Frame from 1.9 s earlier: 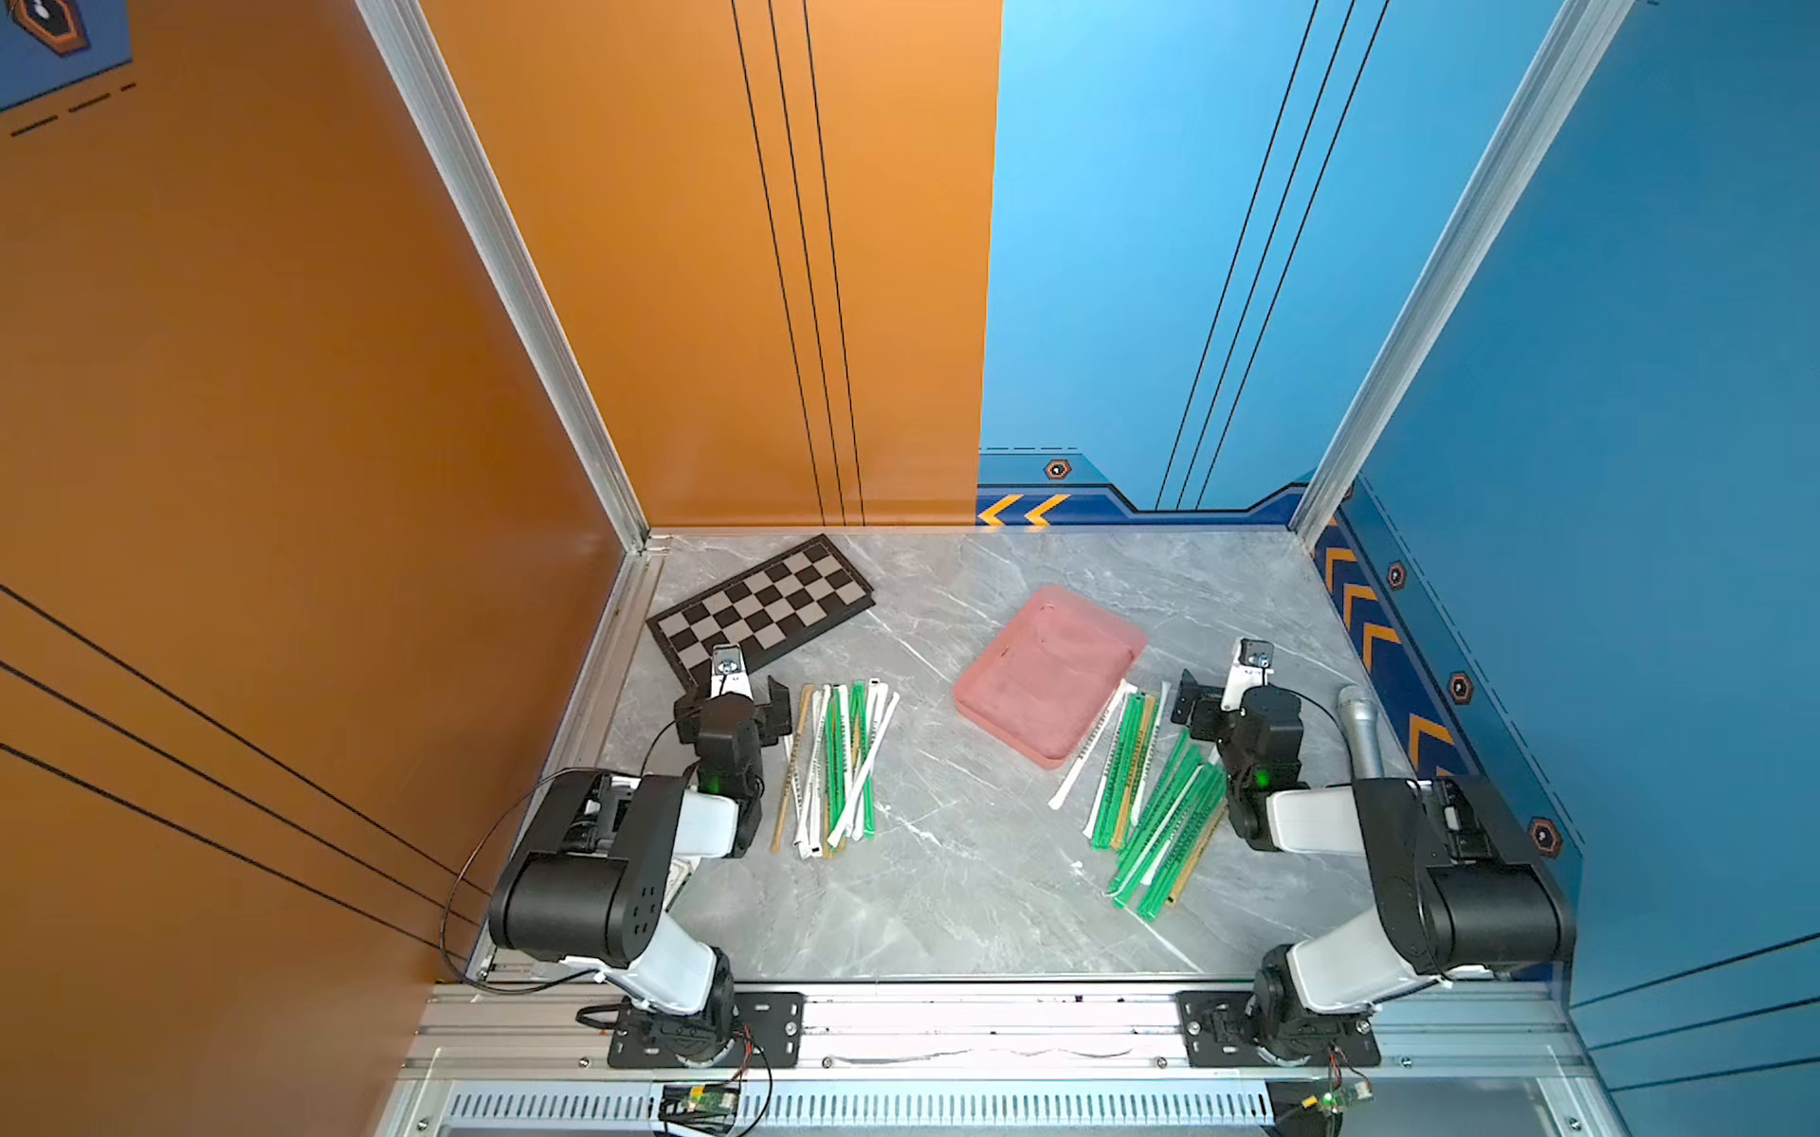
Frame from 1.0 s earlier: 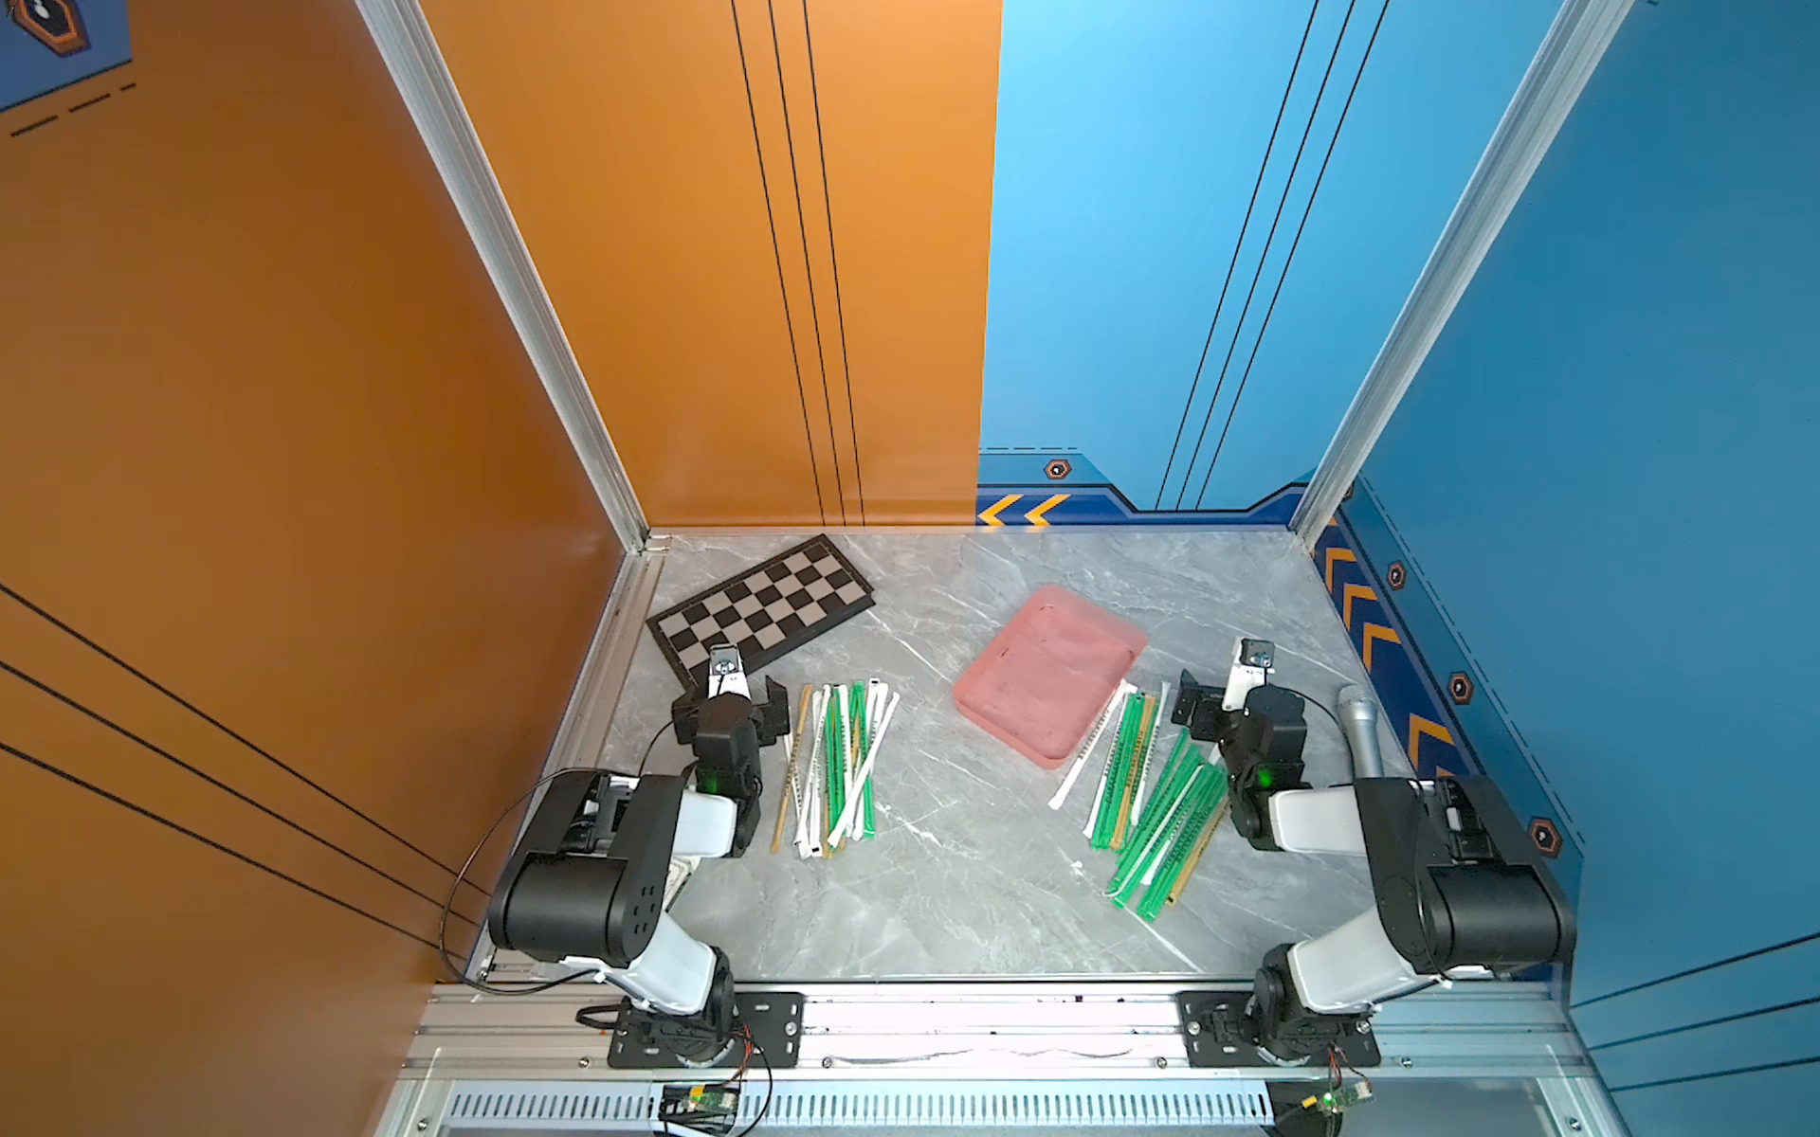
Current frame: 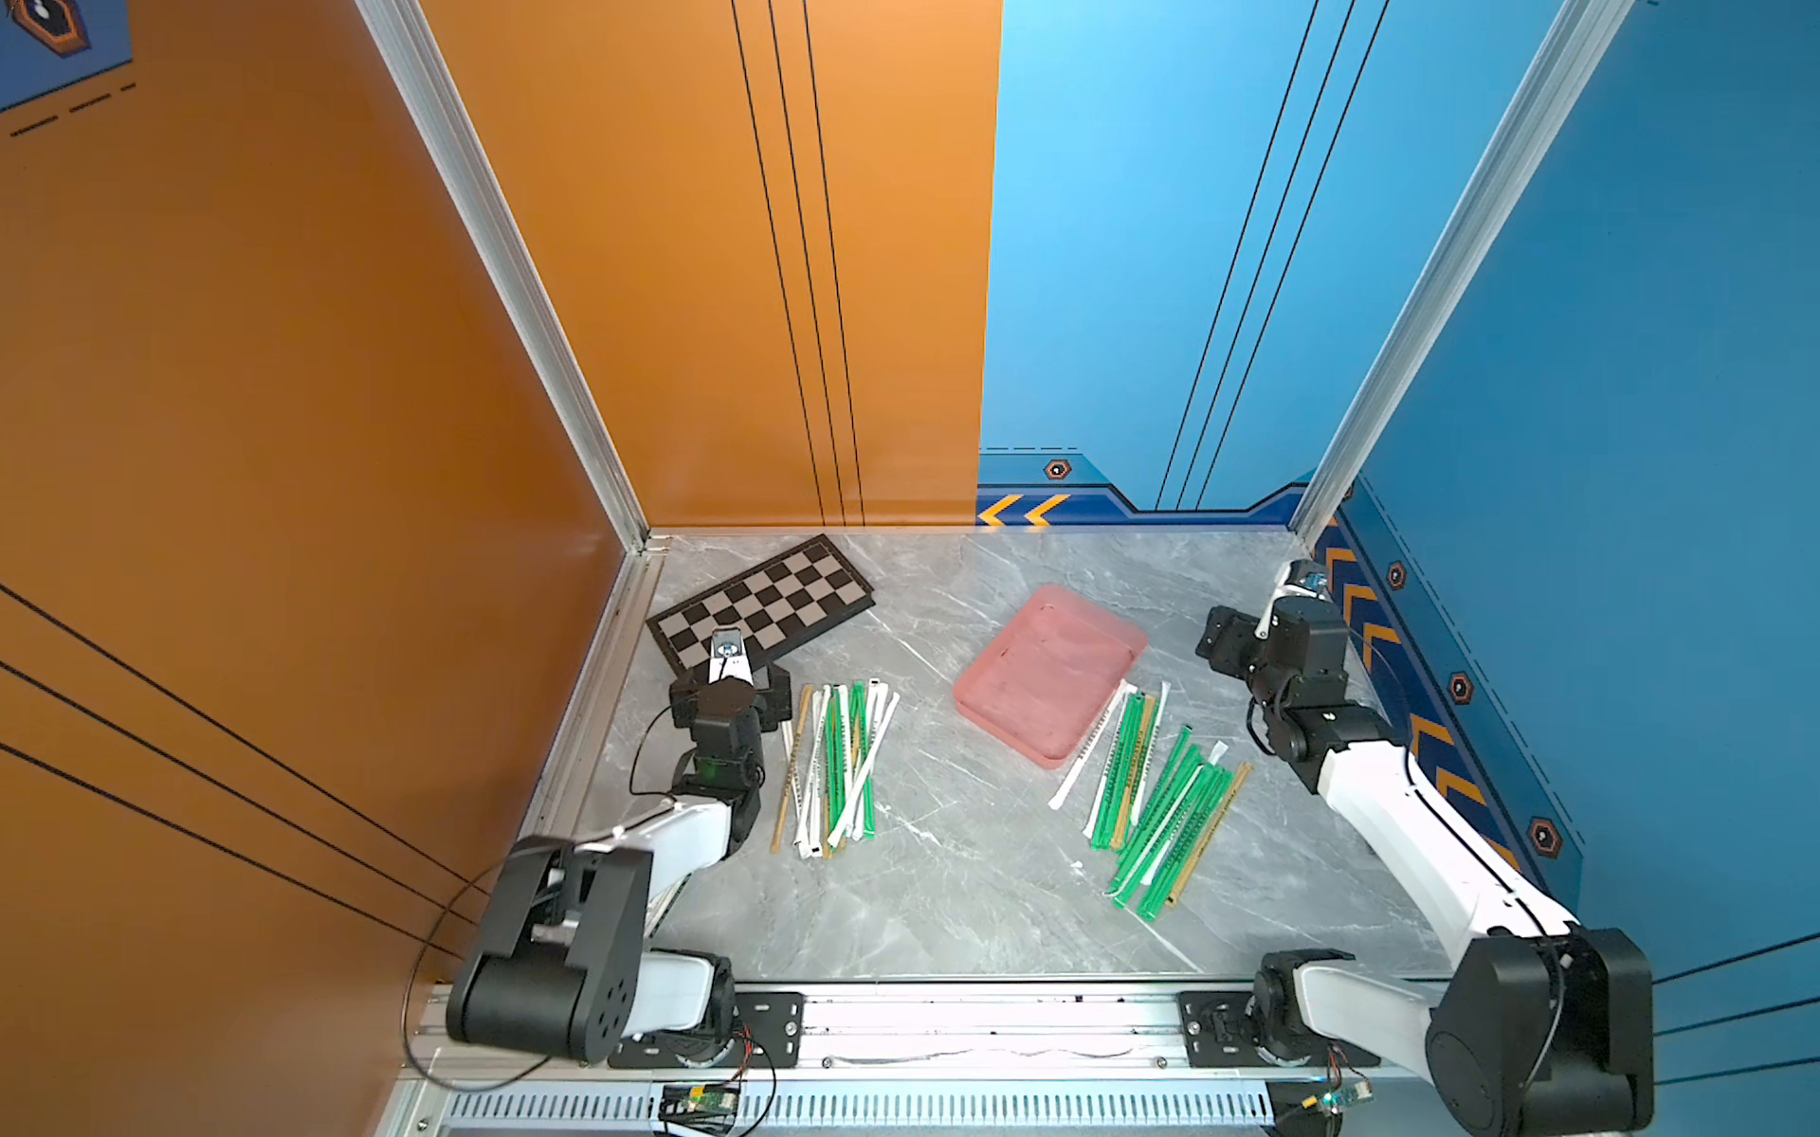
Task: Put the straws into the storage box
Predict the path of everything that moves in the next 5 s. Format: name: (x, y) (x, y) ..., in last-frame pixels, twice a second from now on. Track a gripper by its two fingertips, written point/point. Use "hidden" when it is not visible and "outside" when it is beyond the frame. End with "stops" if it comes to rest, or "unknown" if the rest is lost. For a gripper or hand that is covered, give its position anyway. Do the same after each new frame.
pink storage box: (1049, 677) (1049, 677) (1049, 677) (1040, 680) (998, 703) (981, 733) stops
white wrapped straw: (864, 767) (864, 767) (864, 767) (864, 767) (864, 767) (864, 767) (864, 767) (864, 767) (864, 767) (864, 767) (912, 722)
robot's left gripper: (696, 672)/(768, 665) (769, 630)/(848, 639) (822, 686)/(895, 697) (768, 713)/(843, 707) (718, 738)/(790, 712) (829, 763)/(874, 771) (839, 785)/(871, 793) (848, 789)/(870, 795) (853, 795)/(867, 800) (855, 796)/(856, 796) (895, 744)/(897, 744)
robot's right gripper: (1213, 612)/(1272, 632) (1122, 666)/(1159, 677) (1095, 692)/(1120, 698) (1086, 706)/(1101, 708) (1058, 708)/(1058, 708) (1045, 733)/(1047, 733) (1077, 715)/(1099, 718) (1133, 726)/(1152, 731) (1146, 726)/(1165, 733) (1163, 734)/(1182, 741) (1170, 731)/(1189, 739)

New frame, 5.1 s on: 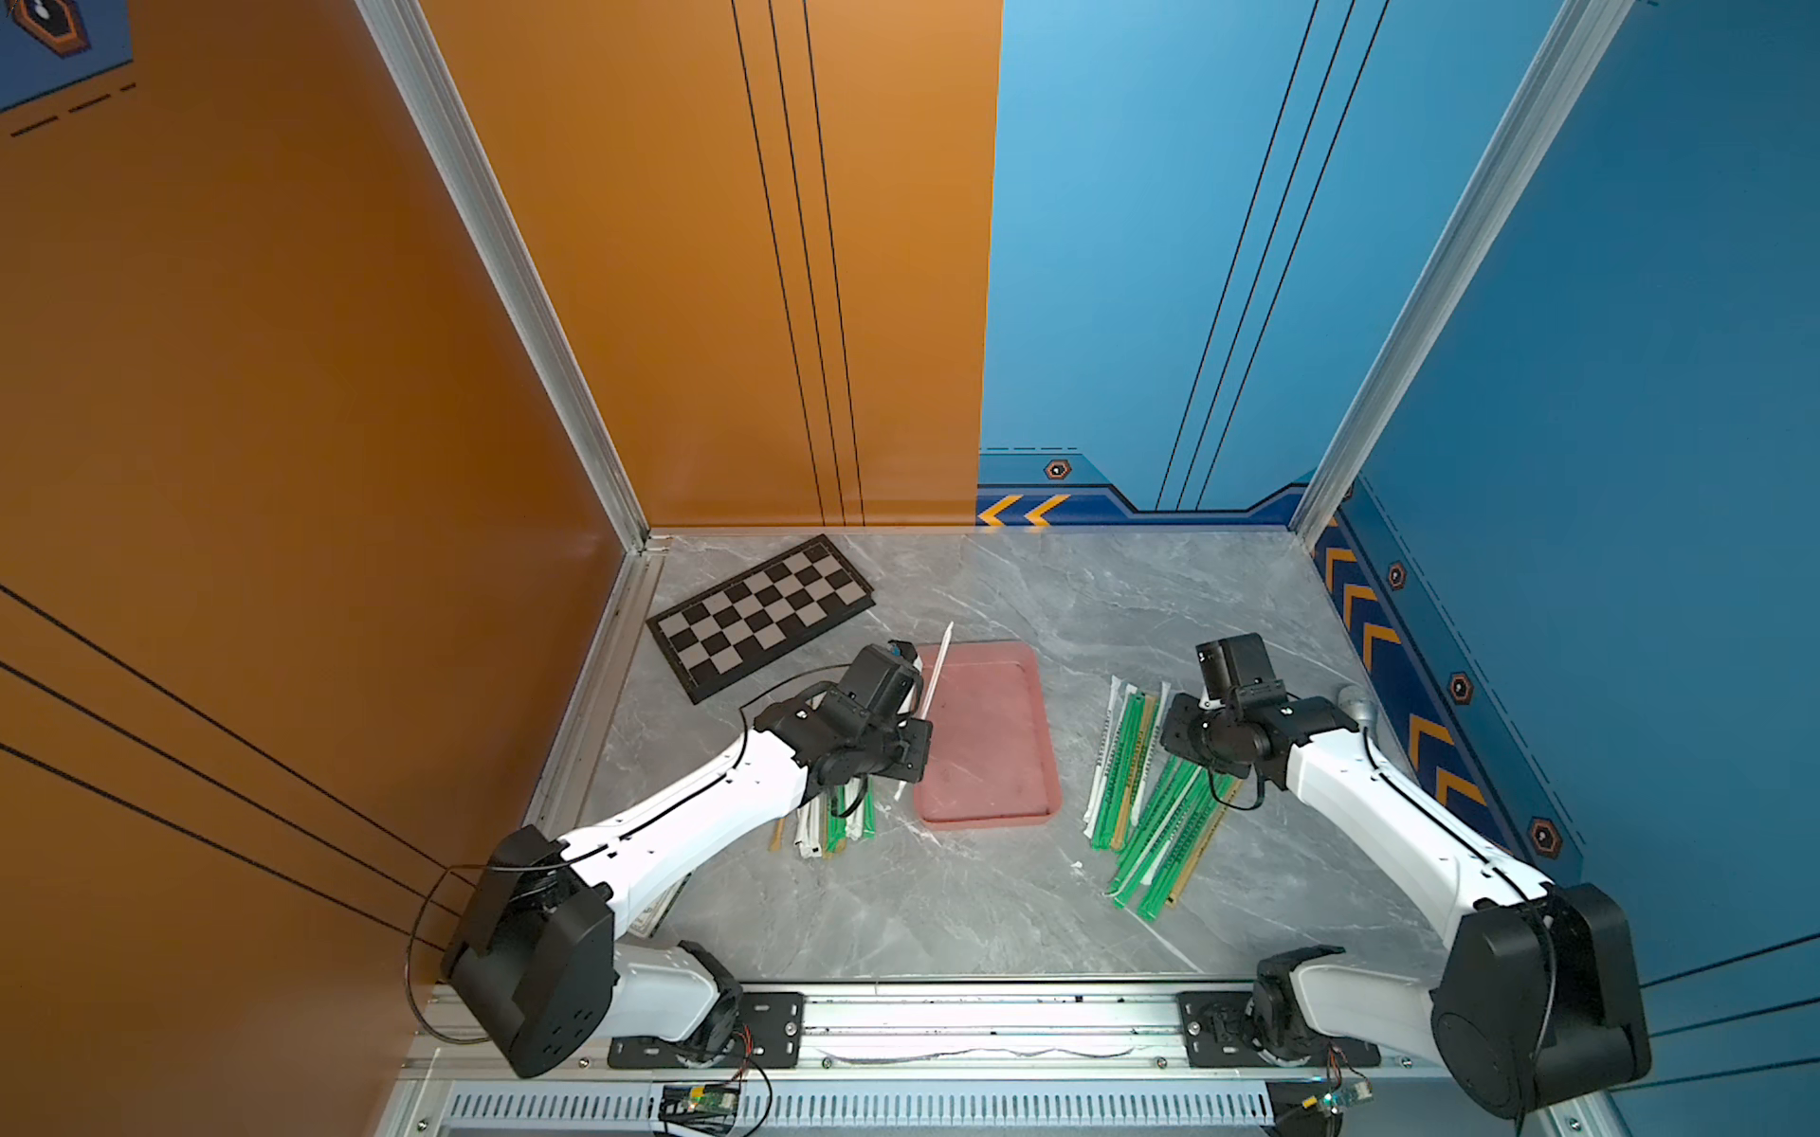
white wrapped straw: (924, 711) (964, 726) (978, 723) (987, 739) stops
white wrapped straw: (1103, 750) (1103, 750) (1103, 750) (1103, 750) (1101, 749) (1099, 748) (1077, 741) (1025, 723) (999, 729) (978, 735) (970, 736)
robot's left gripper: (913, 745)/(915, 746) (964, 757)/(965, 757) (971, 749)/(984, 749) (945, 736)/(988, 738) (883, 735)/(953, 739) (855, 734)/(926, 735) (806, 748)/(877, 737) (803, 765)/(872, 751) (832, 781)/(874, 774) (843, 785)/(866, 781) (841, 786)/(861, 783)
robot's right gripper: (1167, 732)/(1186, 740) (1149, 739)/(1168, 747) (1104, 740)/(1122, 746) (1088, 738)/(1105, 743) (1089, 744)/(1107, 748) (1088, 749)/(1103, 752) (1094, 745)/(1095, 745) (1032, 704)/(1033, 704) (993, 732)/(998, 733) stops

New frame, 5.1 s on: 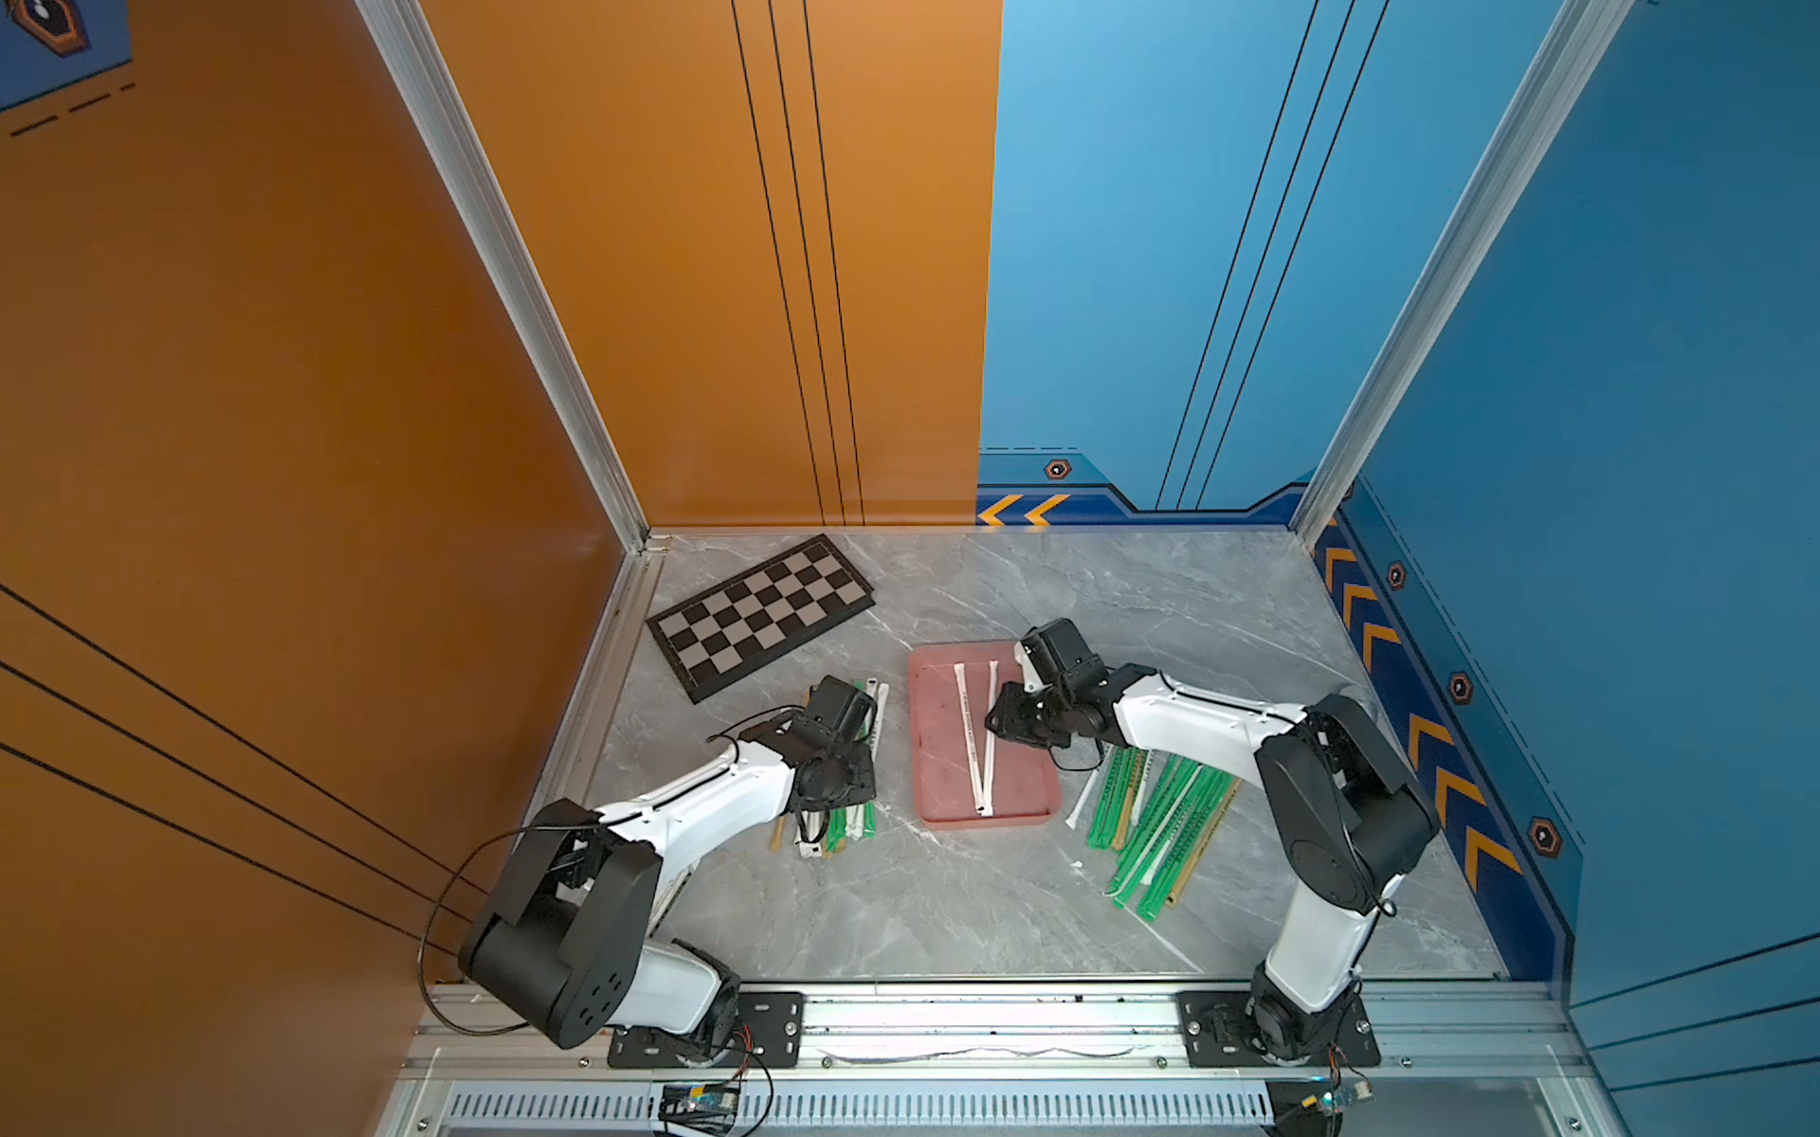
white wrapped straw: (870, 756) (870, 756) (870, 756) (913, 728) (943, 732) (953, 744) stops
white wrapped straw: (1098, 759) (1098, 759) (1098, 759) (1098, 759) (1098, 759) (1098, 759) (1096, 756) (1085, 743) (1067, 726) (1050, 708) (1033, 708)
robot's left gripper: (840, 787)/(860, 783) (844, 791)/(853, 789) (847, 781)/(849, 781) (898, 753)/(900, 753) (935, 765)/(952, 764) (920, 749)/(958, 749) (862, 745)/(932, 745) (827, 745)/(899, 740) (798, 756)/(870, 745) (791, 764)/(862, 751) (807, 785)/(869, 774)
robot's right gripper: (986, 723)/(1003, 727) (991, 721)/(1008, 726) (1011, 716)/(1028, 721) (1076, 713)/(1094, 720) (1090, 720)/(1108, 727) (1092, 743)/(1110, 749) (1085, 762)/(1104, 768) (1088, 764)/(1097, 767) (1092, 761)/(1095, 761) (1061, 720)/(1063, 721) (1009, 727)/(1012, 727)

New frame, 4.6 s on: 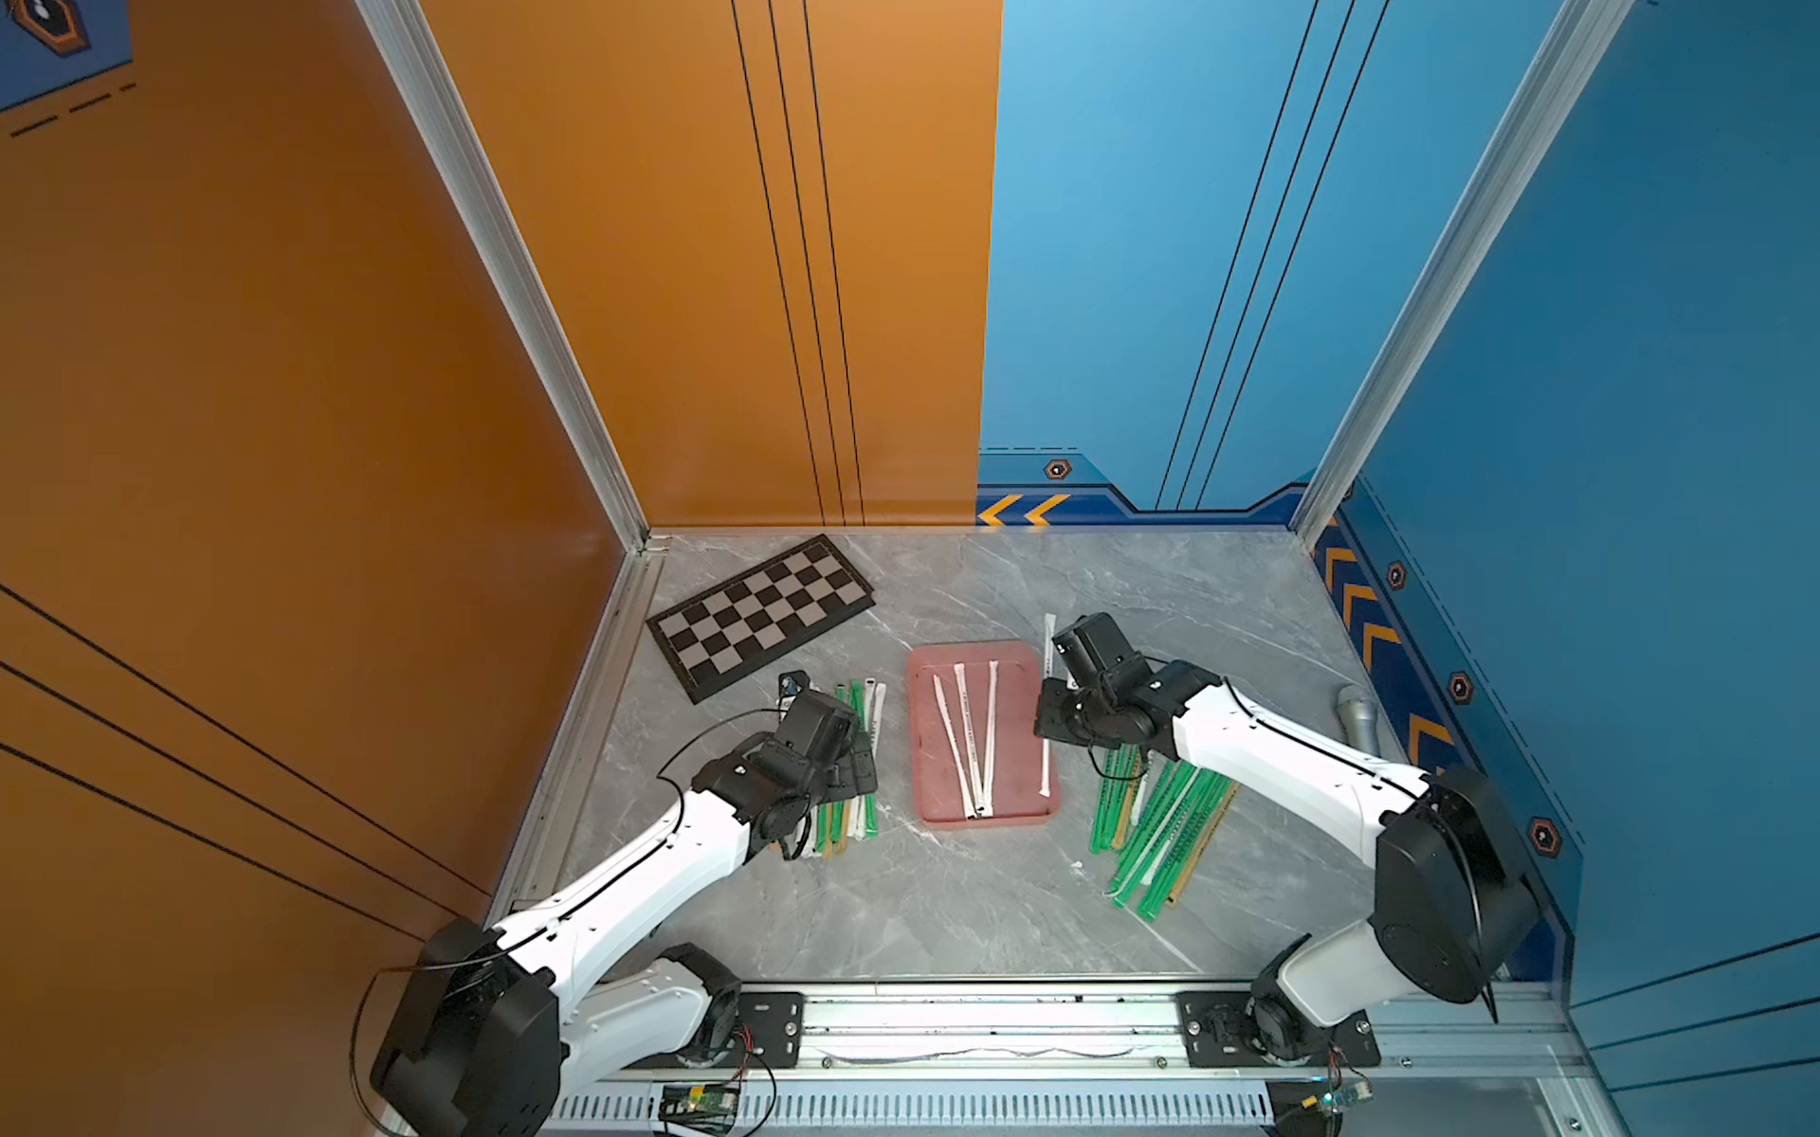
white wrapped straw: (1046, 705) (1030, 709) (1013, 713) (1010, 736) stops
green wrapped straw: (864, 759) (864, 759) (864, 759) (864, 759) (864, 759) (864, 759) (902, 741) (936, 724) (950, 716) (959, 736) (961, 739)
robot's left gripper: (790, 768)/(862, 755) (815, 787)/(868, 778) (842, 784)/(876, 779) (852, 785)/(876, 782) (859, 787)/(875, 785) (866, 786)/(868, 786) (896, 764)/(897, 764) (940, 755)/(941, 755) (947, 745)/(951, 744) (934, 751)/(970, 749) (886, 737)/(950, 734)
robot's right gripper: (1046, 718)/(1048, 719) (1007, 727)/(1011, 728) (1007, 725)/(1012, 725) (1000, 726)/(1018, 728) (1013, 723)/(1032, 725) (1026, 729)/(1046, 731) (1083, 725)/(1104, 730) (1096, 740)/(1115, 745) (1093, 751)/(1112, 755) stops

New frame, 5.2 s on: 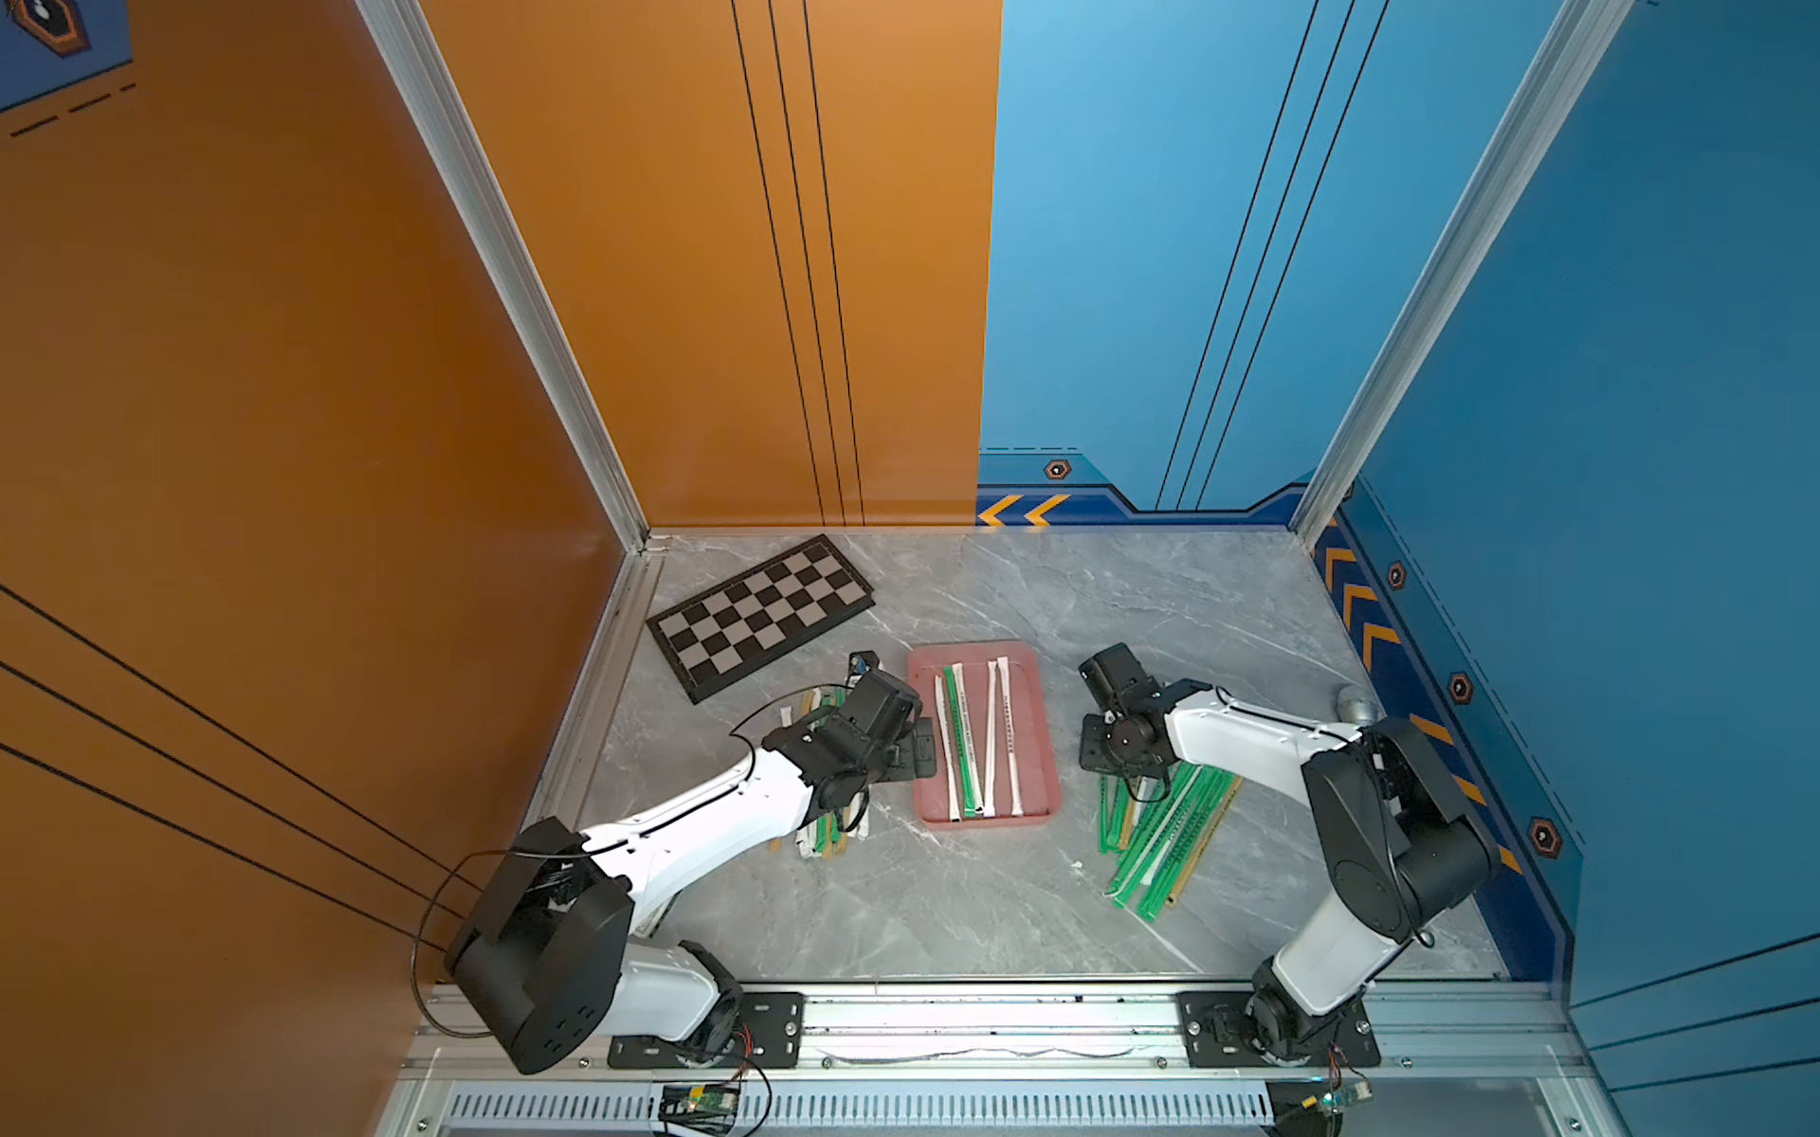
green wrapped straw: (1109, 770) (1090, 743) (1040, 725) (1019, 730) stops
white wrapped straw: (867, 759) (867, 759) (867, 759) (867, 759) (867, 759) (867, 759) (874, 752) (899, 740) (944, 724) (945, 742) (942, 745)
robot's left gripper: (857, 746)/(926, 740) (825, 760)/(895, 749) (842, 774)/(891, 769) (855, 787)/(886, 784) (859, 789)/(886, 787) (865, 787)/(886, 786) (875, 787)/(876, 787) (895, 750)/(895, 750) (944, 749)/(945, 749) (925, 744)/(961, 743) (888, 743)/(956, 740)
robot's right gripper: (1101, 759)/(1106, 760) (1091, 736)/(1092, 736) (1035, 711)/(1036, 711) (1010, 717)/(1016, 718) (1006, 712)/(1011, 713) (997, 715)/(1021, 717) (1037, 696)/(1064, 701) (1087, 720)/(1115, 727) (1102, 740)/(1126, 746) (1107, 745)/(1128, 750) (1111, 754)/(1128, 758)

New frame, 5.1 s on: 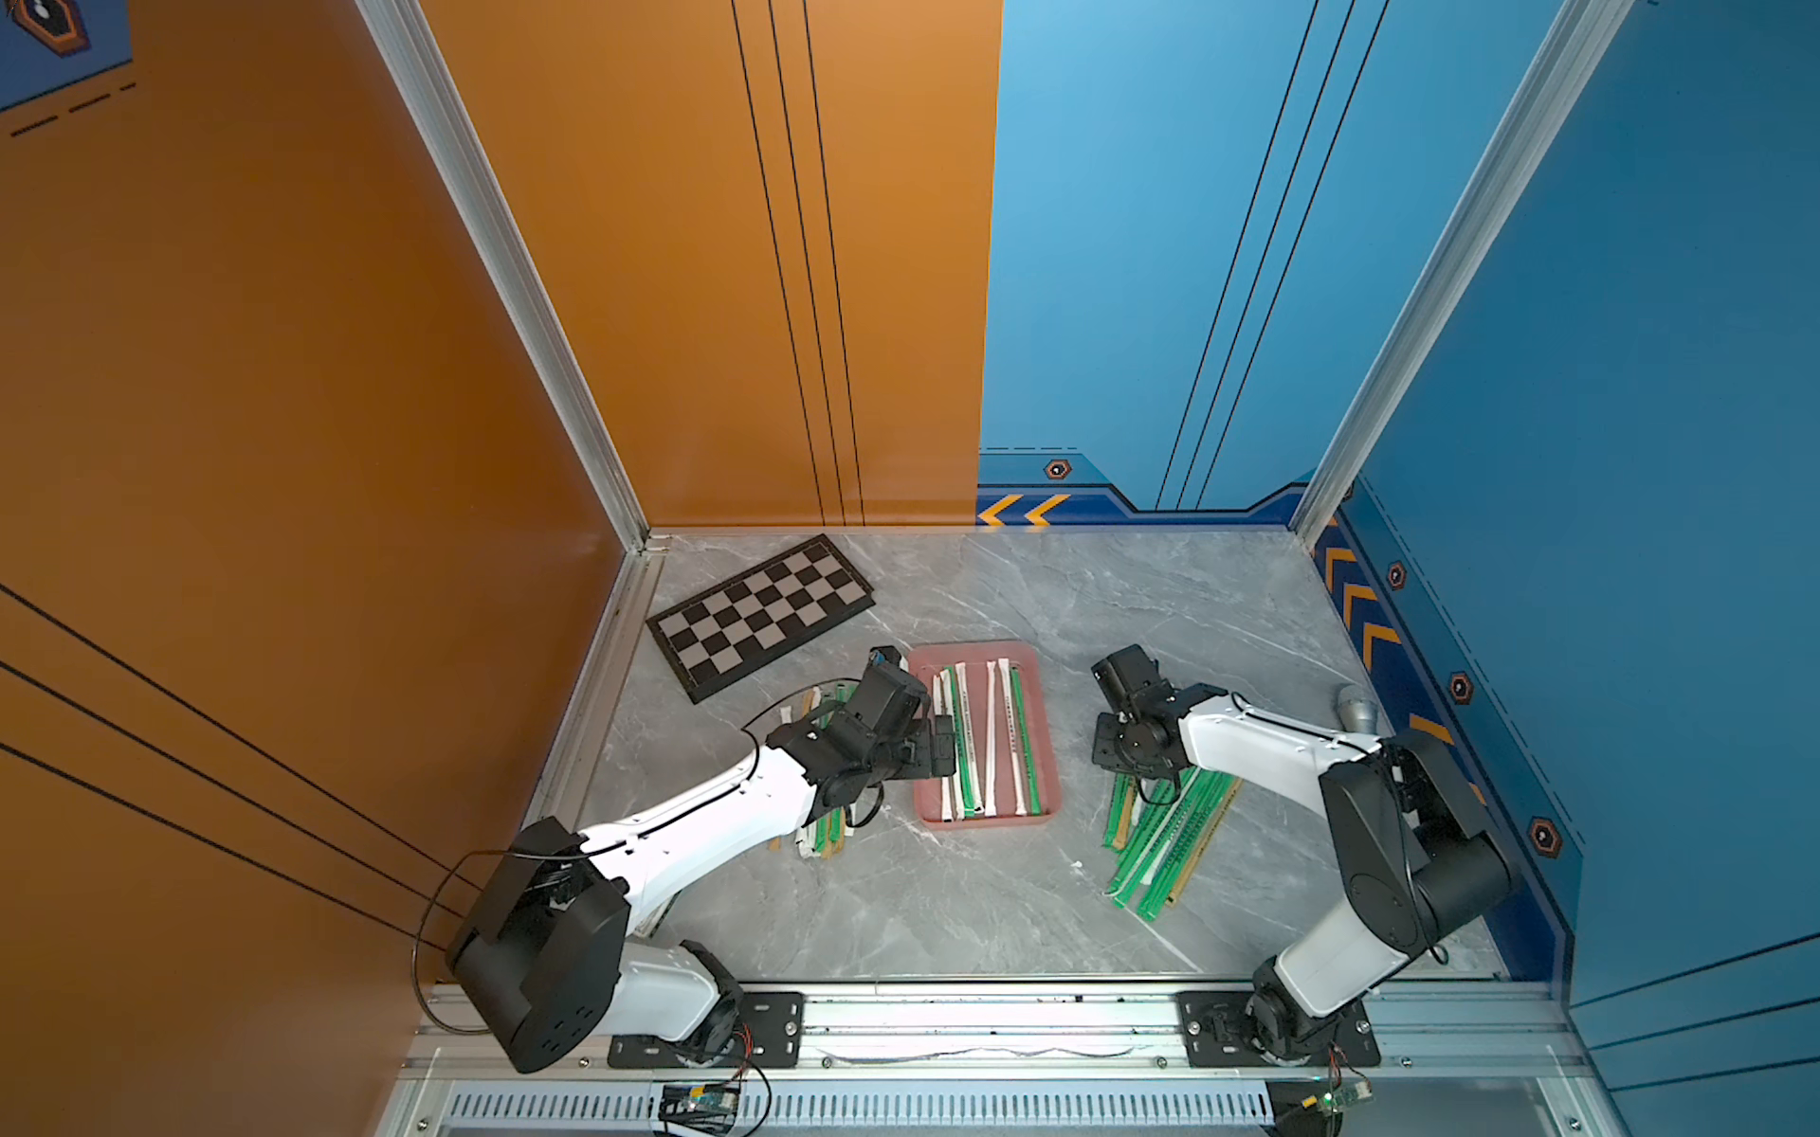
green wrapped straw: (1123, 773) (1121, 771) (1101, 748) (1029, 733) (1001, 739) stops
robot's left gripper: (885, 743)/(953, 740) (853, 749)/(922, 742) (814, 762)/(883, 748) (820, 782)/(884, 770) (834, 791)/(873, 785) (847, 796)/(875, 794) (850, 795)/(876, 793) (859, 790)/(885, 790) (856, 794)/(882, 795) (853, 793)/(875, 794) (868, 784)/(871, 784)
robot's right gripper: (1110, 754)/(1128, 758) (1113, 758)/(1117, 758) (1092, 721)/(1092, 721) (1015, 717)/(1018, 718) (1003, 710)/(1018, 715) (1025, 700)/(1043, 706) (1034, 713)/(1051, 719) (1051, 714)/(1069, 721) (1063, 715)/(1081, 722) (1069, 711)/(1087, 718) (1100, 721)/(1118, 730)

